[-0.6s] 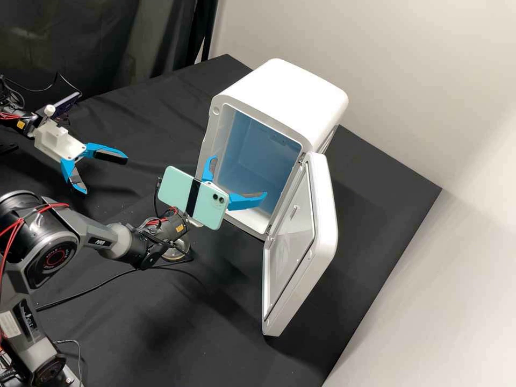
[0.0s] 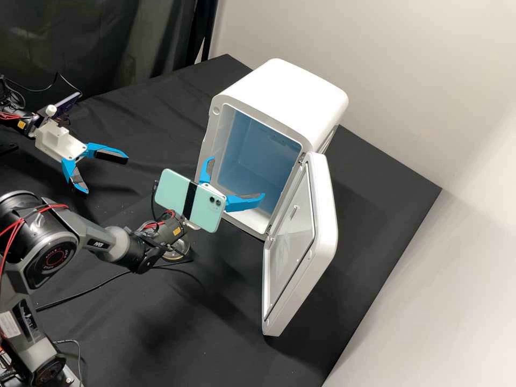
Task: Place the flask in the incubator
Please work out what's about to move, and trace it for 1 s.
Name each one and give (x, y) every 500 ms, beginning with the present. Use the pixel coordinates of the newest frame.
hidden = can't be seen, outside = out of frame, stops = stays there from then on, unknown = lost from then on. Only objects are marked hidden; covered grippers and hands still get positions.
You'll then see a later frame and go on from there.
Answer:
robot's right gripper: (237, 195) (224, 214) (200, 232)

